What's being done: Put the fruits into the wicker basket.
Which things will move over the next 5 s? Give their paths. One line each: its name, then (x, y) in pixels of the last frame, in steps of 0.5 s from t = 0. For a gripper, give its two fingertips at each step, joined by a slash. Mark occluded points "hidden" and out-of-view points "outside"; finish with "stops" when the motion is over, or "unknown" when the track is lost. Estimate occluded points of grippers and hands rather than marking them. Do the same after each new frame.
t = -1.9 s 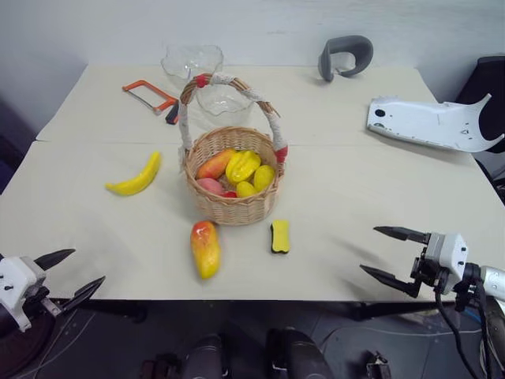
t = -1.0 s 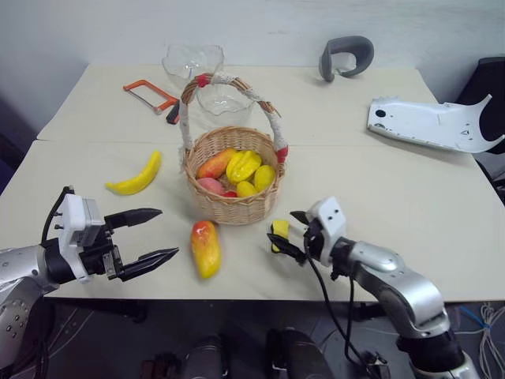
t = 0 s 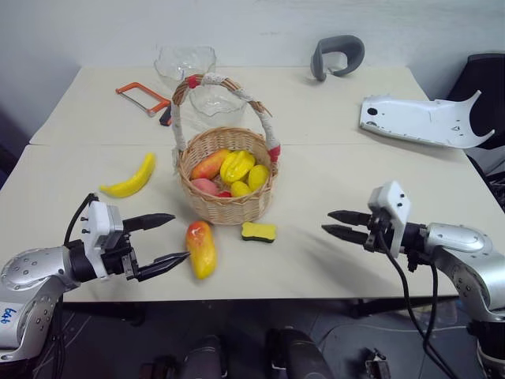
yellow and black eraser: (260, 232) (267, 231) (299, 226) hidden hidden (413, 215) stops
yellow banana: (137, 178) (137, 178) (137, 178) (137, 178) (137, 178) (137, 178) (137, 178) (136, 181) (150, 187) (236, 148) (242, 170)
left gripper: (175, 216)/(190, 253) (175, 219)/(189, 255) (181, 215)/(197, 253) (160, 210)/(180, 243) (102, 214)/(128, 237) (53, 220)/(84, 231) (88, 193)/(118, 203) (125, 183)/(140, 192) (137, 188)/(143, 198) (228, 148)/(235, 157) (201, 144)/(211, 163)
right gripper: (327, 214)/(321, 227) (282, 215)/(274, 245) (301, 217)/(294, 234) (347, 195)/(335, 214) (352, 175)/(331, 205) (315, 160)/(292, 206) (292, 156)/(270, 206) (295, 156)/(272, 204) (306, 155)/(281, 199) (320, 154)/(294, 195) (322, 169)/(297, 208)

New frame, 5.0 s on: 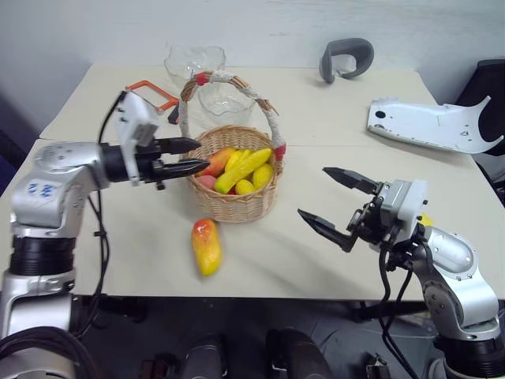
yellow banana: (242, 170) (242, 170) (242, 170) (242, 170) (242, 170) (242, 170) (238, 168) (238, 173) (248, 176) (315, 159) (346, 153)
red and yellow mango: (205, 249) (205, 249) (205, 249) (215, 245) (188, 255) (218, 162) (215, 157) (219, 158) (231, 159) (307, 139) (342, 133)
wicker basket: (234, 161) (234, 161) (234, 161) (234, 161) (234, 161) (234, 161) (234, 161) (234, 162) (244, 165) (315, 145) (348, 139)
left gripper: (201, 144)/(211, 163) (122, 225)/(122, 264) (169, 227)/(188, 245) (198, 237)/(219, 246) (176, 247)/(191, 260) (203, 154)/(216, 178) (196, 137)/(215, 169) (172, 165)/(190, 200) (169, 186)/(183, 221) (208, 182)/(217, 216) (210, 184)/(217, 218)
right gripper: (322, 169)/(297, 208) (321, 186)/(305, 231) (321, 187)/(304, 231) (320, 181)/(301, 225) (316, 180)/(297, 223) (313, 180)/(295, 223) (306, 149)/(283, 178) (279, 152)/(268, 170) (267, 154)/(265, 163) (339, 136)/(334, 143) (394, 130)/(371, 147)

